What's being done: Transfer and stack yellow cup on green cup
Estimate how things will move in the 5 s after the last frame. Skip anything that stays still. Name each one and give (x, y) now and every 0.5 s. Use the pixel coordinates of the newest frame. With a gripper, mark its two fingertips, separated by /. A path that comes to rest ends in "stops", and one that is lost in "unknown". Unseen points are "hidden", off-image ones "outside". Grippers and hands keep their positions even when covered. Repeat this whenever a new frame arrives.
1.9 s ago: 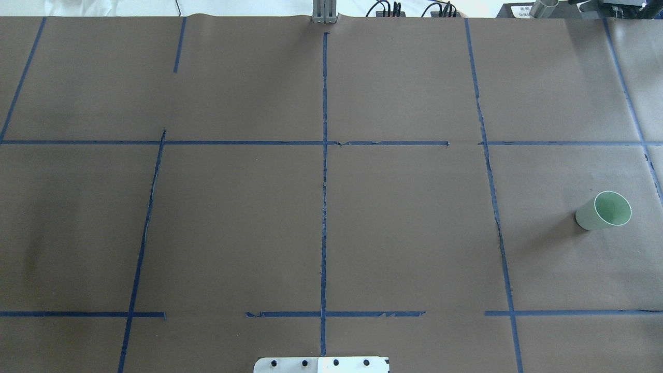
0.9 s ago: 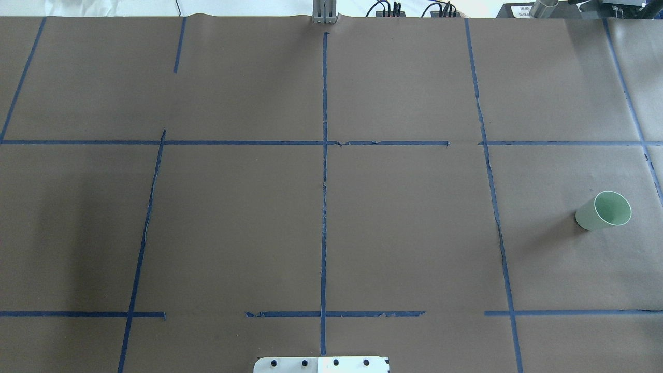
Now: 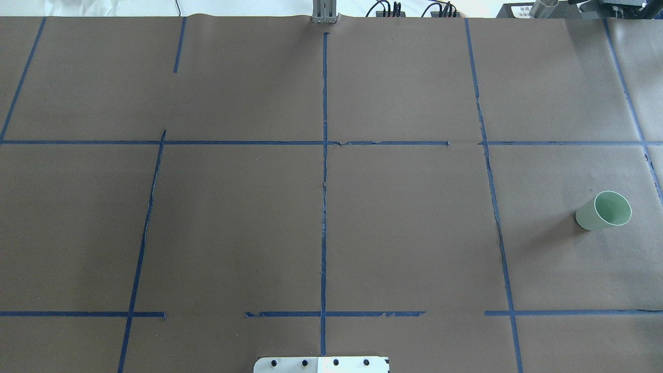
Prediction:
yellow cup: hidden (73, 1) (171, 23) (243, 40) (282, 59) (302, 81) (308, 85) stops
robot's left gripper: outside outside (176, 18)/(207, 23) (236, 46)/(268, 46) (275, 61)/(306, 58) (292, 86)/(322, 84) (294, 87)/(325, 87) stops
robot's right gripper: outside outside (639, 135)/outside (554, 117)/(591, 115) (489, 88)/(531, 88) (426, 55)/(470, 57) (365, 29)/(410, 31) (334, 38)/(381, 38) (322, 65)/(366, 64) (317, 82)/(358, 78) (313, 87)/(351, 84)

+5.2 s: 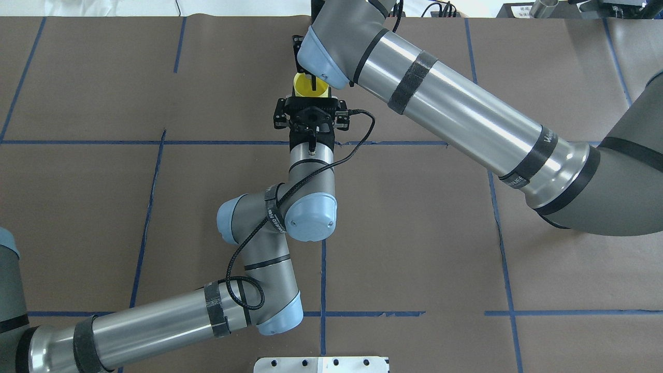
yellow cup: (312, 85) (312, 85) (311, 84) (307, 83) (302, 81) (299, 64) (314, 17) (368, 6) (439, 35) (515, 78) (581, 136)
robot's left gripper: (297, 88)/(328, 89) (297, 88)/(327, 90) (296, 88)/(326, 89) (295, 86)/(329, 88) (290, 88)/(330, 91) (283, 92)/(323, 95) (278, 94)/(317, 98) (272, 66)/(311, 77) (225, 43)/(263, 56) (172, 40)/(211, 52) (123, 51)/(166, 58)
robot's right gripper: (313, 88)/(350, 85) (324, 89)/(337, 88) (326, 88)/(332, 87) (320, 84)/(322, 84) (314, 79)/(316, 79) (316, 58)/(318, 58) outside outside (459, 7)/(460, 7) (534, 64)/(535, 64) (598, 130)/(599, 130)

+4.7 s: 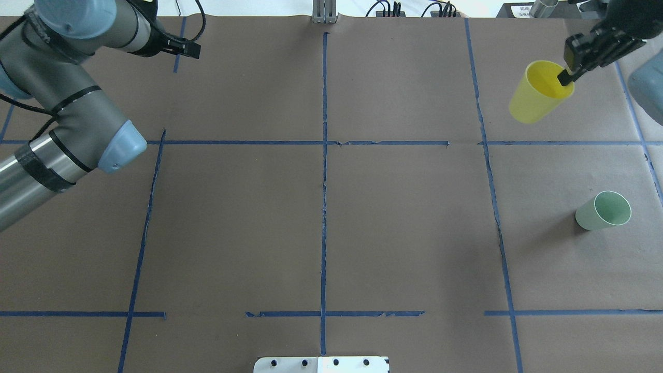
yellow cup: (541, 92) (601, 158) (633, 200) (634, 201) (634, 199) (630, 200) (612, 208) stops
robot's left gripper: (153, 43)/(193, 54) (113, 53)/(157, 58) (99, 59)/(142, 60) (99, 58)/(141, 59) (95, 61)/(138, 62) (95, 62)/(138, 63) (95, 62)/(138, 63) (88, 67)/(130, 71) (30, 57)/(71, 72) outside outside
robot's right gripper: (557, 85)/(558, 85) (615, 152)/(616, 151) (648, 196)/(649, 196) (650, 200)/(651, 200) (645, 193)/(646, 193) (646, 195)/(649, 194) (636, 195)/(659, 189) (639, 191)/outside outside outside outside

